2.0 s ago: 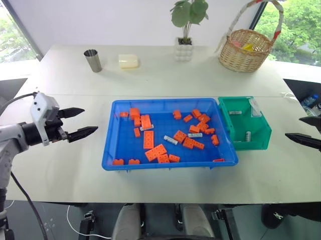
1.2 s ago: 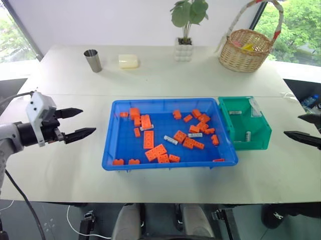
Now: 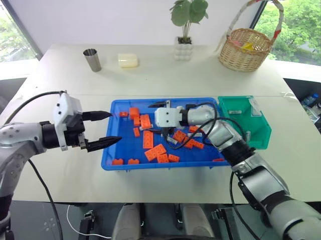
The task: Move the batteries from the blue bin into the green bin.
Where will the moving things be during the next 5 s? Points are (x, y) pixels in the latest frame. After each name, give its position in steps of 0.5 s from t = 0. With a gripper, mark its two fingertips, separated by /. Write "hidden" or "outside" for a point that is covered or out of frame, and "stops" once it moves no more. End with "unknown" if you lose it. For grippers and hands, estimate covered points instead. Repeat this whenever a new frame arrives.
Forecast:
gray battery: (146, 128) (145, 128) (144, 127) (144, 127) (144, 127) (144, 127) (144, 132) (144, 134) (144, 134) (144, 134) (153, 123)
gray battery: (171, 140) (171, 140) (169, 140) (169, 140) (169, 140) (169, 140) hidden hidden hidden (171, 149) (172, 149)
long orange brick: (148, 140) (144, 139) (142, 140) (142, 140) (150, 128) (151, 128) (156, 137) (160, 141) (161, 141) (162, 141) (165, 141)
left gripper: (113, 115)/(122, 138) (112, 109)/(123, 132) (112, 108)/(123, 131) (114, 109)/(125, 132) (115, 110)/(126, 134) (117, 109)/(127, 132) (118, 109)/(128, 132) (118, 108)/(128, 131) (118, 108)/(128, 132) (117, 109)/(127, 132) (124, 108)/(134, 131)
right gripper: (147, 106)/(143, 130) (143, 115)/(143, 128) (143, 117)/(146, 129) (150, 113)/(150, 129) (152, 119)/(150, 134) (149, 121)/(146, 134) (153, 130)/(151, 141) (155, 135)/(154, 145) (151, 130)/(148, 143) (147, 125)/(142, 142) (152, 120)/(150, 126)

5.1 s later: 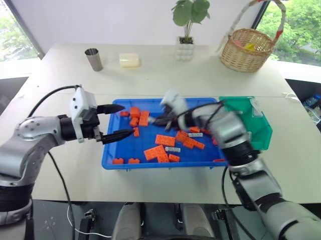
gray battery: (154, 121) (250, 105) (233, 127) hidden hidden hidden hidden hidden hidden hidden hidden
gray battery: (173, 149) (173, 149) (173, 149) (173, 149) (173, 149) (173, 149) (173, 148) (182, 140) (234, 100) (240, 124) hidden
left gripper: (125, 107)/(135, 131) (139, 110)/(145, 136) (144, 114)/(149, 140) (145, 116)/(151, 142) (144, 117)/(150, 143) (144, 116)/(149, 142) (142, 117)/(147, 143) (142, 118)/(148, 143) stops
right gripper: (153, 119)/(152, 123) (248, 107)/(246, 110) (237, 111)/(226, 120) (180, 129)/(178, 147) (175, 131)/(175, 148) (182, 130)/(181, 147) (178, 142)/(177, 152) (184, 136)/(183, 144) (234, 98)/(230, 104) (250, 107)/(239, 116) (205, 121)/(202, 134)

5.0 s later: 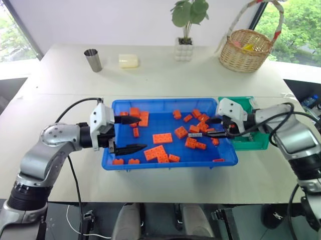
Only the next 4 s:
gray battery: (195, 135) (197, 136) (196, 135) (195, 135) (195, 135) (195, 135) (193, 132) (212, 121) (242, 114)
left gripper: (142, 120)/(147, 145) (138, 119)/(145, 144) (139, 116)/(146, 141) (139, 115)/(147, 140) (139, 115)/(146, 140) (138, 115)/(146, 140) (137, 115)/(145, 140) (135, 116)/(143, 141) (132, 117)/(140, 142)
right gripper: (205, 121)/(202, 134) (198, 125)/(193, 137) (201, 124)/(192, 135) (196, 125)/(195, 133) (195, 127)/(194, 136) (194, 130)/(194, 139) (192, 128)/(192, 135) (210, 118)/(209, 124) (242, 112)/(238, 118)

